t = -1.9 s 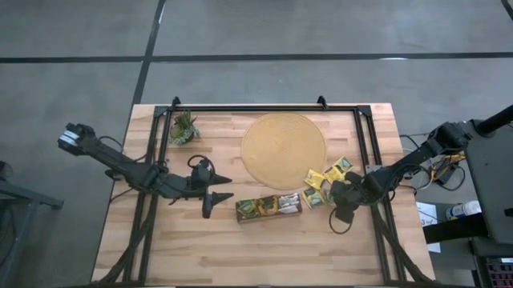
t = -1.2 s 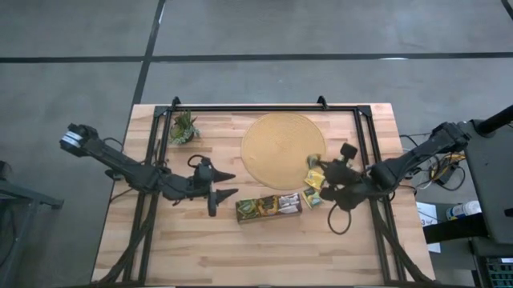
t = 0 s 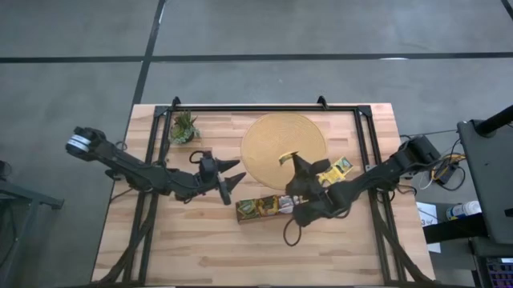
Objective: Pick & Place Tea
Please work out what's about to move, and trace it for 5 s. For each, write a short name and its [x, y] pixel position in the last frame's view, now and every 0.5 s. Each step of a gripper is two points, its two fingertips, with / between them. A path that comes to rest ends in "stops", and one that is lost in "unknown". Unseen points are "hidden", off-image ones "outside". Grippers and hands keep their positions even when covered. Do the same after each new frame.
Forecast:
green and yellow tea packet: [287, 158] [282, 162] [278, 167] [275, 172] [274, 176] [274, 177] [273, 178] [255, 195] [251, 198] [258, 188] [270, 177]
robot's left gripper: [239, 160]/[245, 171] [253, 165]/[259, 177] [264, 168]/[271, 181] [263, 169]/[270, 182] [265, 170]/[271, 183] [266, 171]/[272, 184] [266, 171]/[272, 184] [266, 171]/[272, 185] [262, 174]/[267, 188] stops
robot's right gripper: [294, 155]/[295, 155] [287, 159]/[287, 159] [286, 163]/[286, 163] [285, 167]/[285, 167] [284, 171]/[284, 171] [283, 172]/[283, 172] [283, 173]/[283, 173] [260, 188]/[260, 188] [253, 193]/[253, 193] [268, 180]/[268, 180] [273, 174]/[273, 174]

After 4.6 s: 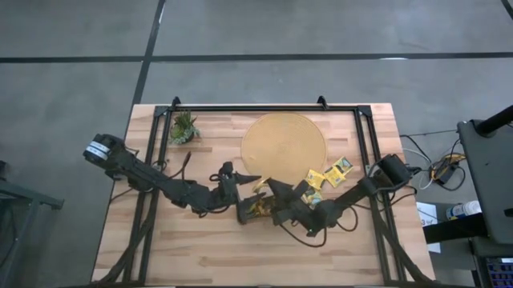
green and yellow tea packet: [260, 186] [273, 175] [300, 154] [295, 156] [281, 171] [279, 171] [277, 175] [273, 181] [271, 184] [270, 181] [267, 184]
robot's left gripper: [260, 176]/[265, 191] [260, 177]/[265, 192] [260, 177]/[265, 192] [260, 177]/[265, 192] [260, 177]/[265, 192] [256, 178]/[261, 193] [258, 173]/[264, 188] [261, 175]/[266, 190] [267, 178]/[271, 190] [270, 184]/[270, 185] [264, 186]/[264, 187]
robot's right gripper: [268, 179]/[268, 179] [278, 171]/[278, 171] [302, 154]/[302, 153] [300, 155]/[300, 155] [292, 168]/[292, 168] [290, 165]/[290, 165] [288, 170]/[288, 170] [285, 176]/[285, 176] [281, 178]/[281, 178] [280, 180]/[280, 180] [292, 181]/[299, 172]

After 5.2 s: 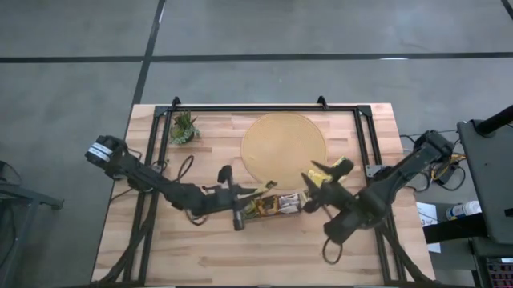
green and yellow tea packet: [266, 188] [250, 193] [259, 195] [266, 197] [268, 198] [269, 197] [270, 198] [261, 203] stops
robot's left gripper: [262, 190]/[262, 190] [246, 194]/[246, 195] [251, 196]/[251, 197] [262, 201]/[262, 202] [264, 199]/[264, 199] [267, 196]/[267, 202] [265, 181]/[268, 193] [268, 191]/[269, 203] [268, 194]/[269, 202] [269, 198]/[269, 206] [269, 202]/[269, 202]
robot's right gripper: [302, 173]/[311, 162] [302, 178]/[309, 164] [294, 188]/[294, 174] [280, 198]/[279, 184] [272, 199]/[272, 192] [272, 195]/[272, 195] [283, 191]/[283, 191] [267, 204]/[267, 204] stops

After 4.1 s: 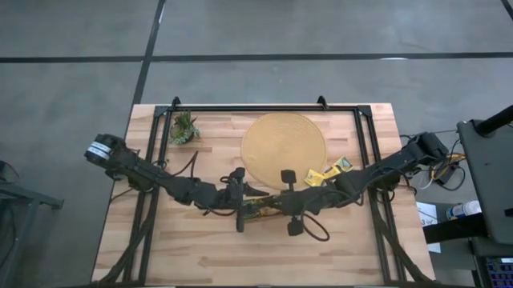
green and yellow tea packet: [259, 204] [261, 205] [262, 206] [263, 208] [260, 210] [247, 214] [252, 211] [250, 210] stops
robot's left gripper: [268, 194]/[269, 202] [269, 198]/[269, 206] [269, 202]/[269, 202] [265, 202]/[265, 202] [261, 207]/[261, 207] [248, 212]/[248, 212] [258, 213]/[258, 213] [257, 213]/[257, 213] [255, 214]/[255, 214] [256, 218]/[256, 218] [255, 213]/[255, 213]
robot's right gripper: [266, 205]/[266, 205] [267, 204]/[267, 204] [267, 205]/[267, 204] [271, 201]/[271, 201] [277, 199]/[277, 199] [278, 196]/[278, 196] [282, 194]/[282, 194] stops

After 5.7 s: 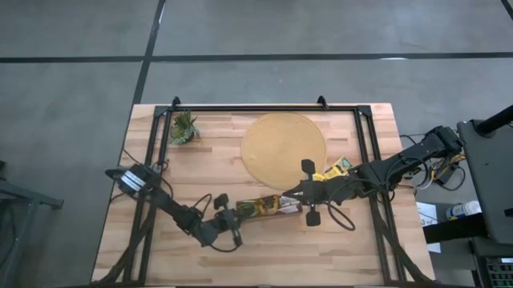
green and yellow tea packet: [313, 197] [313, 197] [313, 197] [313, 197] [313, 197] [313, 197] [313, 197] [312, 195] [311, 188] [310, 181] [305, 174]
robot's left gripper: [253, 212]/[253, 212] [255, 212]/[255, 213] [252, 208]/[255, 216] [228, 187]/[234, 195] [216, 170]/[221, 179] stops
robot's right gripper: [283, 194]/[283, 194] [283, 194]/[283, 194] [283, 194]/[283, 194] [294, 191]/[294, 191] [300, 193]/[300, 193] [297, 194]/[297, 194] [312, 192]/[312, 191] [319, 198]/[318, 188] [316, 207]/[316, 196] [318, 201]/[318, 200] [309, 177]/[309, 176]

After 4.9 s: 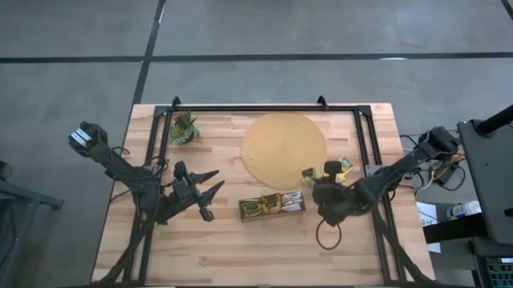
green and yellow tea packet: [309, 175] [287, 170] [273, 169] [272, 173] [272, 174] [271, 175] [269, 181] [266, 194] [262, 207] [259, 215] [257, 216]
robot's left gripper: [218, 170]/[223, 179] [229, 173]/[233, 183] [244, 169]/[249, 177] [260, 166]/[265, 174] [267, 169]/[272, 177] [270, 174]/[270, 174] [269, 174]/[269, 174] [264, 172]/[264, 172] [267, 198]/[267, 198] [259, 213]/[259, 213] [259, 214]/[259, 214]
robot's right gripper: [312, 181]/[313, 181] [293, 169]/[293, 169] [277, 167]/[277, 167] [276, 172]/[276, 172] [275, 175]/[275, 175] [274, 176]/[275, 175] [272, 175]/[275, 171] [280, 174]/[282, 167] [294, 170]/[299, 161] [333, 155]/[341, 145] [350, 157]/[355, 146]

